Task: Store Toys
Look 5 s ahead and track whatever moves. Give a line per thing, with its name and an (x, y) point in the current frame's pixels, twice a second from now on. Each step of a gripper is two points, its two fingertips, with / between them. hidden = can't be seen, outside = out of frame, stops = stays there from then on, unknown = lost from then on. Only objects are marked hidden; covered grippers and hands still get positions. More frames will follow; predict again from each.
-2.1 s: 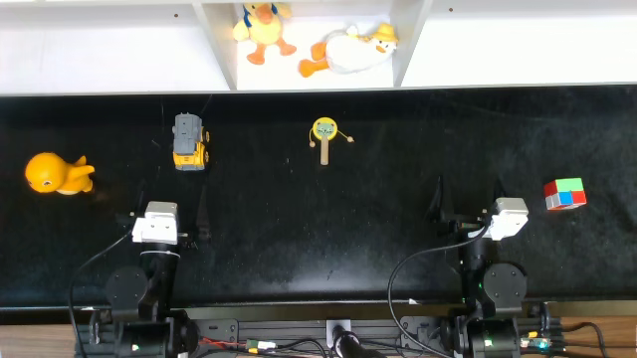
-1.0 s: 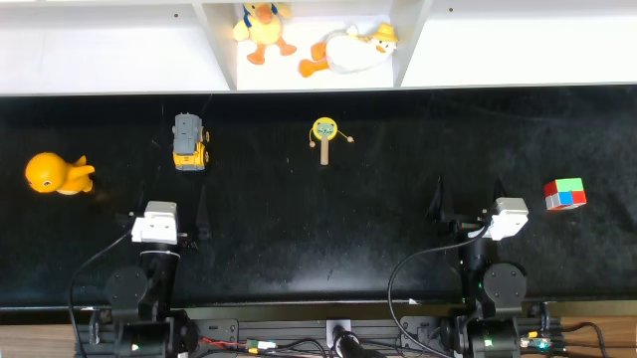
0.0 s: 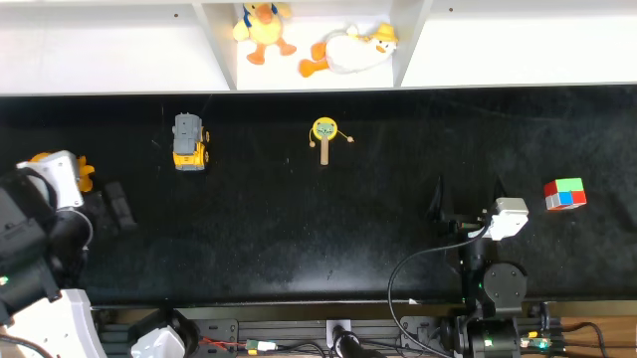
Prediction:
orange dinosaur toy: (58, 174) (58, 174) (58, 174) (58, 174) (58, 174) (58, 173) (58, 170) (54, 147) (66, 119) (50, 84) (53, 67)
robot's left gripper: (67, 211)/(122, 191) (6, 193)/(65, 165) (5, 184)/(63, 168) (9, 190)/(66, 179) (18, 184)/(71, 176) (15, 178)/(67, 172) (44, 171)/(51, 171) (16, 157)/(23, 155) (56, 124)/(62, 122) (28, 77)/(34, 75) (33, 67)/(39, 65)

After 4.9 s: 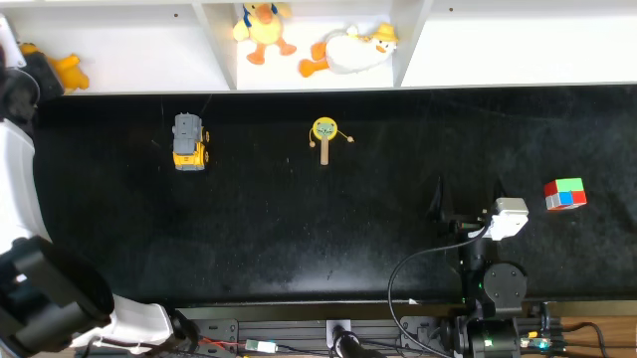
robot's left gripper: (33, 69)/(39, 67) (36, 61)/(43, 59) (50, 56)/(58, 53) (47, 56)/(62, 52) (30, 64)/(81, 47) (32, 66)/(83, 50) (31, 85)/(84, 68) (91, 156)/(143, 141) (148, 163)/(196, 154) (152, 155)/(200, 151) (164, 152)/(210, 152)

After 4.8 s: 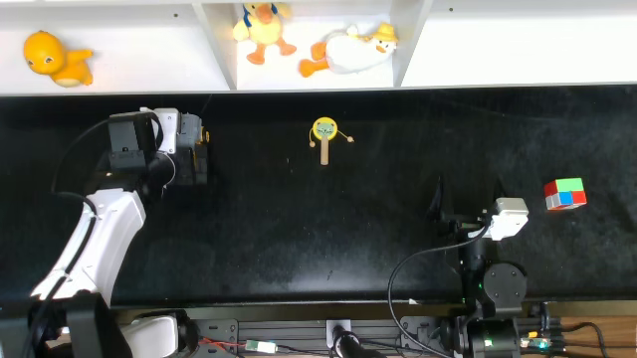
grey and yellow toy truck: (190, 142) (190, 142) (191, 138) (186, 130) (178, 95) (172, 66) stops
robot's left gripper: (159, 156)/(205, 155) (171, 144)/(210, 145) (180, 140)/(199, 141) (170, 131)/(190, 132) (158, 89)/(179, 91) (150, 66)/(181, 67) (139, 89)/(190, 89) (132, 157)/(185, 154) (133, 170)/(191, 170) (144, 183)/(199, 185) (145, 183)/(200, 185)

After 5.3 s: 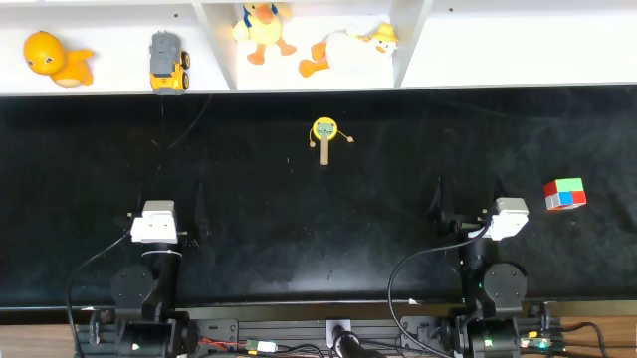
yellow rattle drum: (325, 136) (325, 136) (325, 136) (325, 136) (325, 136) (325, 136) (325, 136) (325, 136) (384, 122) (475, 92) (466, 77)
robot's right gripper: (445, 176)/(498, 179) (414, 192)/(464, 198) (349, 175)/(398, 186) (303, 162)/(349, 167) (304, 153)/(350, 155) (308, 154)/(354, 152) (320, 159)/(343, 158) (330, 162)/(335, 161) (391, 162)/(397, 162) (470, 127)/(476, 127) (462, 106)/(468, 105)

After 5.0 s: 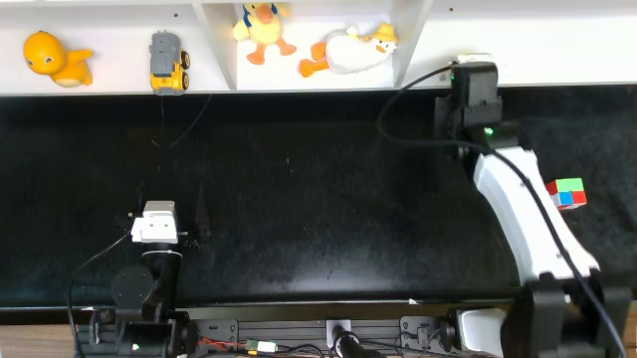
yellow rattle drum: (466, 77) (449, 40) stops
robot's right gripper: (462, 106)/(468, 105) (443, 65)/(449, 64) (445, 69)/(462, 68) (436, 79)/(477, 78) (444, 175)/(498, 173) (469, 167)/(522, 166) (562, 235)/(615, 236) (566, 215)/(612, 211) (551, 203)/(592, 194) (553, 202)/(594, 193) (554, 192)/(601, 183)

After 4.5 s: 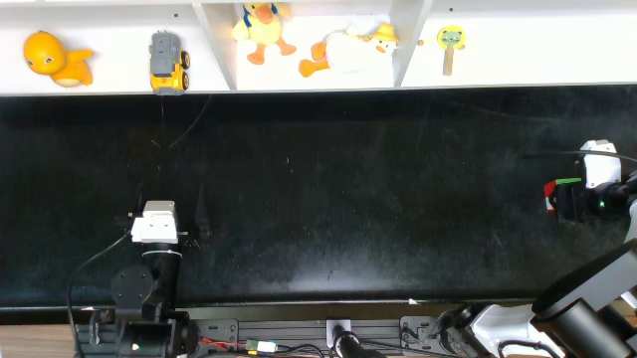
multicoloured puzzle cube: (564, 195) (565, 194) (566, 193) (567, 193) (566, 194) (566, 182) (567, 161) (567, 141) (571, 78) (545, 55) (545, 55)
robot's right gripper: (553, 202)/(594, 193) (554, 192)/(601, 183) (543, 199)/(592, 190) (543, 199)/(591, 193) (543, 203)/(588, 204) (546, 198)/(590, 202) (559, 195)/(583, 198) (557, 147)/(584, 147) (561, 84)/(588, 82) (539, 60)/(564, 58) (527, 62)/(579, 57)

